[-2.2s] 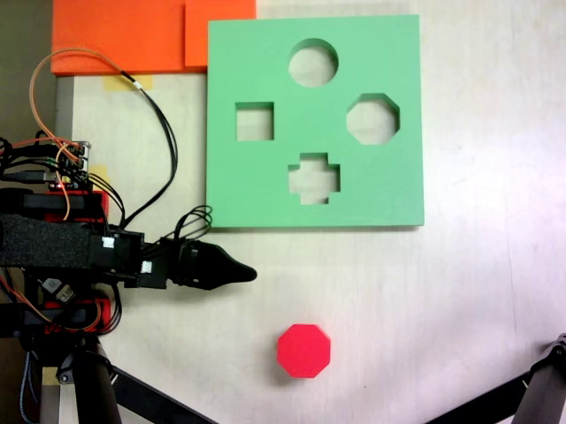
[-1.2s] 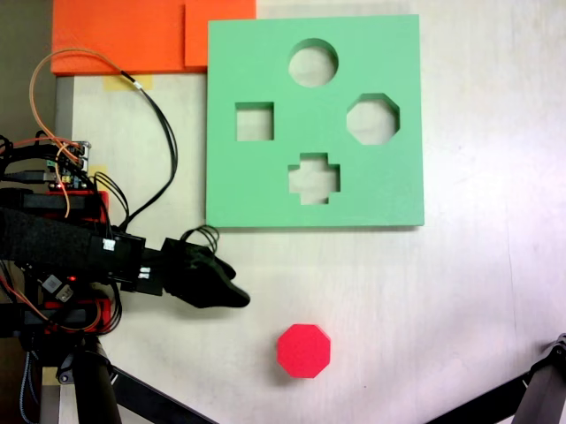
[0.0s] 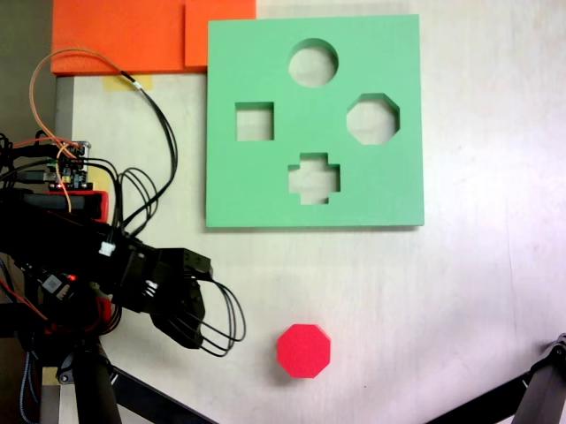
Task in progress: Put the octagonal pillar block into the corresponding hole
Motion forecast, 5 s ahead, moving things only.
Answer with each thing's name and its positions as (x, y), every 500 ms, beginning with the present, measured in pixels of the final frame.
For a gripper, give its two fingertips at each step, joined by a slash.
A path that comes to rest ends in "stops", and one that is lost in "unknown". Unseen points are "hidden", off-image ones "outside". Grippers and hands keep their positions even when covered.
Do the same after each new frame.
red octagonal pillar block: (303, 351) (303, 351) (303, 351) (303, 351) (304, 350) (304, 346) (303, 311) (302, 255) (301, 200) (314, 165) (335, 145)
black robot gripper: (200, 293)/(195, 345) (247, 307)/(239, 364) (289, 318)/(277, 380) (304, 323)/(294, 384) (310, 325)/(302, 382) (309, 323)/(301, 371) (307, 288)/(298, 336) (307, 232)/(294, 280) (306, 177)/(290, 223) (319, 142)/(303, 190) (340, 121)/(327, 171)

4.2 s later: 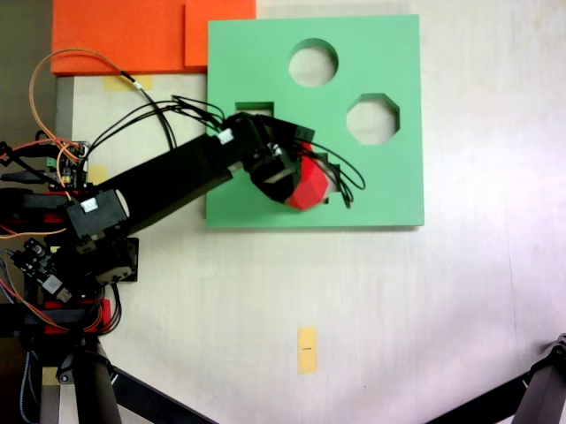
red octagonal pillar block: (301, 178) (322, 157) (344, 137) (362, 119) (368, 115) (372, 113) stops
black robot gripper: (306, 155)/(288, 201) (327, 134)/(312, 182) (349, 113)/(336, 164) (367, 96)/(358, 148) (369, 93)/(369, 144) (371, 90)/(378, 141) (370, 93)/(376, 148) (343, 114)/(347, 179) (296, 187)/(314, 241) (284, 262)/(293, 286) (256, 267)/(257, 269)

